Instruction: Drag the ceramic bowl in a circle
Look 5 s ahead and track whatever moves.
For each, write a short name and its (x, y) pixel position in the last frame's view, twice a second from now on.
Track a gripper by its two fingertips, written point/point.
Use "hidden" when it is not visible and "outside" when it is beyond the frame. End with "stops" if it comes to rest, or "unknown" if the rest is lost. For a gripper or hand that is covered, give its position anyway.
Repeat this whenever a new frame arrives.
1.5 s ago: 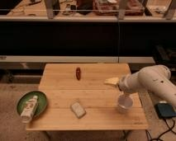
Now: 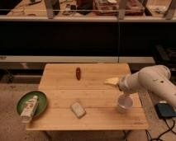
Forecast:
robot's right gripper: (121, 95)/(105, 84) (121, 95)/(105, 84) (118, 83)/(102, 73) (107, 72)/(91, 67) (103, 68)/(86, 65) (80, 70)/(63, 72) (69, 75)/(51, 77) (63, 78)/(46, 81) (63, 78)/(46, 81) (57, 90)/(41, 93) (56, 94)/(40, 97)

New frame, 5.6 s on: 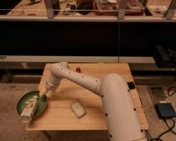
green ceramic bowl: (32, 105) (34, 103) (40, 96) (57, 93) (66, 97) (61, 108) (51, 111) (49, 104) (53, 94) (63, 95) (68, 101)
white labeled plastic bottle: (29, 109) (31, 108) (36, 100) (63, 97) (71, 101) (63, 113) (53, 115) (51, 108) (53, 98) (62, 99) (67, 106)
gray rectangular sponge: (78, 110) (78, 110) (78, 110) (78, 110) (81, 112) (85, 112) (86, 111) stops
robot's right gripper: (50, 95)/(40, 97) (46, 95)/(44, 96) (54, 91)/(53, 91) (70, 91)/(69, 91) (81, 93)/(80, 93) (75, 104)/(74, 105) (64, 104)/(63, 104) (57, 97)/(56, 97) (65, 89)/(64, 89) (75, 90)/(74, 90) (82, 96)/(81, 96)

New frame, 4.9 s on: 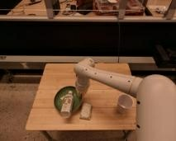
green ceramic bowl: (68, 100) (65, 105) (61, 101) (57, 97) (53, 93) (66, 96) (67, 105) (59, 112) (48, 112) (44, 105) (49, 96)
white labeled plastic bottle: (67, 105) (64, 111) (59, 107) (54, 102) (49, 98) (61, 100) (61, 110) (53, 119) (42, 118) (38, 110) (44, 100)
robot's right gripper: (81, 95)/(80, 95) (78, 99)/(77, 99) (64, 102)/(63, 103) (55, 95)/(54, 95) (65, 88)/(64, 88) (78, 92)/(77, 92) (80, 99)/(79, 99) (73, 106)/(72, 106) (61, 105)/(60, 106) (55, 97)/(54, 97) (62, 90)/(61, 90)

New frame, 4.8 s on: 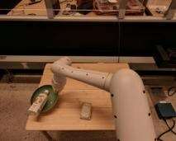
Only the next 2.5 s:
green ceramic bowl: (44, 98) (57, 92) (63, 102) (61, 110) (52, 114) (46, 113)
white labeled plastic bottle: (39, 103) (51, 96) (56, 106) (54, 115) (45, 120) (38, 119)
robot's right gripper: (57, 92)/(56, 92) (70, 87)/(69, 88) (78, 94)/(76, 95) (77, 106)/(76, 106) (67, 109)/(66, 110) (58, 102)/(57, 102)

